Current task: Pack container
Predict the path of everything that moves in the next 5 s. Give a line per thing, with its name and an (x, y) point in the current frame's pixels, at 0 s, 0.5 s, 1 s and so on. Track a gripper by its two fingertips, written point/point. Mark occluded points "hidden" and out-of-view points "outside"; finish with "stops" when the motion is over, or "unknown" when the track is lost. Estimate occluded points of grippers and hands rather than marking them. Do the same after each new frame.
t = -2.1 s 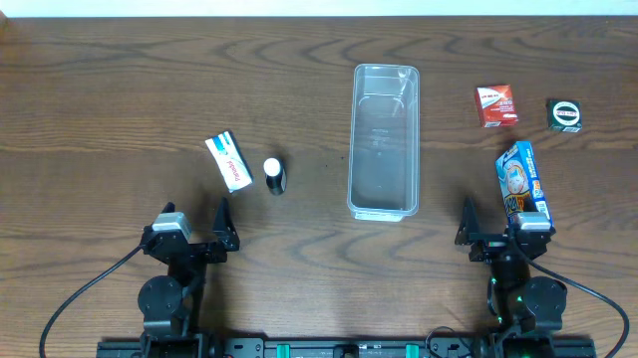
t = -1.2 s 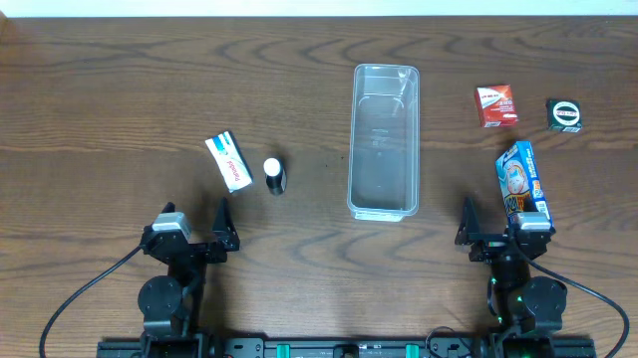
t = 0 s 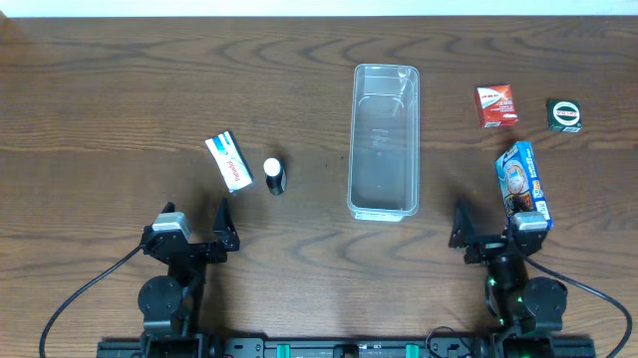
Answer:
blue KoolFever box: (524, 190) (524, 190) (524, 190) (524, 190) (524, 190) (524, 190) (523, 190) (522, 190) (516, 187) (505, 123) (439, 81)
robot's right gripper: (459, 201)/(510, 197) (438, 215)/(481, 189) (504, 167)/(567, 168) (525, 159)/(583, 162) (522, 172)/(575, 171) (505, 186)/(548, 184) (507, 192)/(532, 191) (515, 191)/(526, 191) (514, 188)/(519, 188) (510, 113)/(514, 114) (426, 69)/(430, 70)

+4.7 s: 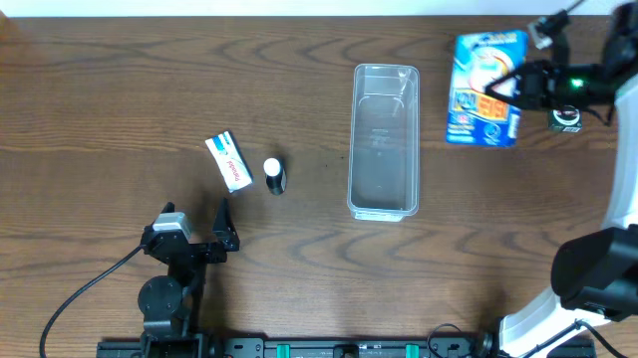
blue KoolFever box: (486, 88) (407, 76) (394, 106) (388, 126) (385, 133) stops
robot's right gripper: (482, 86)/(486, 87) (404, 79)/(408, 80) (389, 117)/(395, 119) (379, 110)/(400, 118) (383, 103)/(397, 109) (451, 71)/(479, 77) (491, 88)/(535, 91) (478, 108)/(522, 104) (476, 109)/(519, 105) (484, 109)/(514, 107) (485, 112)/(512, 111)

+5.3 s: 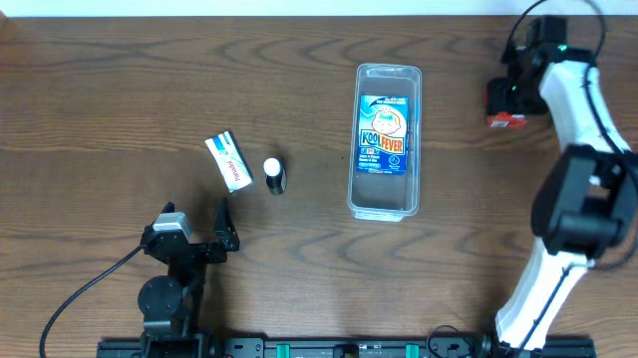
small red box: (505, 106) (465, 86) (390, 115) (383, 137) (379, 137) stops
robot's right gripper: (489, 106)/(518, 106) (430, 86)/(464, 87) (376, 108)/(410, 111) (372, 124)/(405, 128) (374, 113)/(411, 115) (527, 66)/(583, 65) (549, 102)/(598, 104) (547, 113)/(591, 116) (543, 110)/(586, 112) (541, 114)/(576, 116) (545, 117)/(570, 120)

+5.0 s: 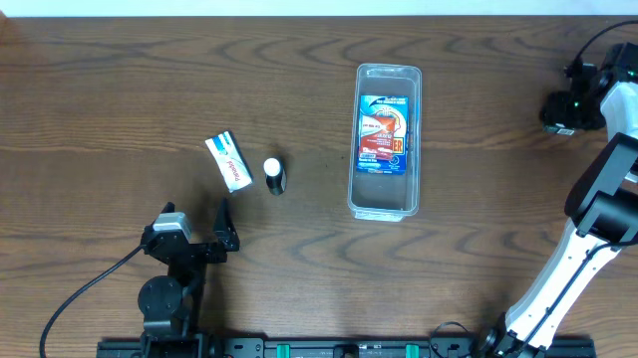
dark green box with white ring: (560, 116) (532, 84) (453, 82) (392, 110) (382, 121) stops
robot's right gripper: (545, 116)/(571, 119) (538, 78)/(564, 86) (415, 79)/(446, 81) (367, 120)/(398, 122) (368, 121)/(398, 125) (367, 123)/(398, 125) (365, 123)/(399, 123) (419, 81)/(469, 83) (516, 91)/(574, 106) (526, 115)/(578, 123) (528, 117)/(580, 124)

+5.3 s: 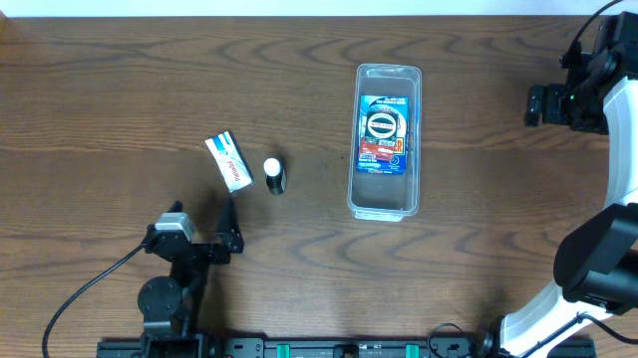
robot's left gripper: (182, 201)/(231, 202) (172, 190)/(226, 191) (160, 166)/(214, 149) (172, 142)/(220, 120) (190, 160)/(234, 139) (197, 160)/(239, 141) (201, 168)/(242, 150) (203, 172)/(244, 154) stops

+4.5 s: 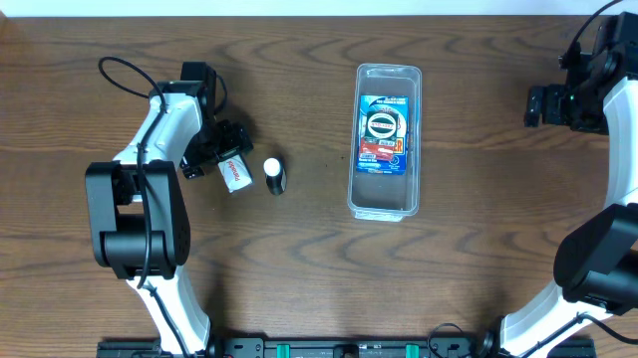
white Panadol box: (229, 161) (229, 161) (230, 162) (230, 162) (229, 162) (225, 165) (220, 167) (211, 153) (223, 116) (342, 135) (395, 157)
robot's left gripper: (205, 169)/(245, 151) (205, 172)/(245, 155) (206, 178)/(246, 161) (205, 179)/(244, 162) (203, 173)/(243, 157) (211, 171)/(236, 161) (213, 171)/(233, 163) (207, 165)/(227, 158) (213, 111)/(240, 104) (350, 123)/(377, 126) (392, 150)/(416, 155)

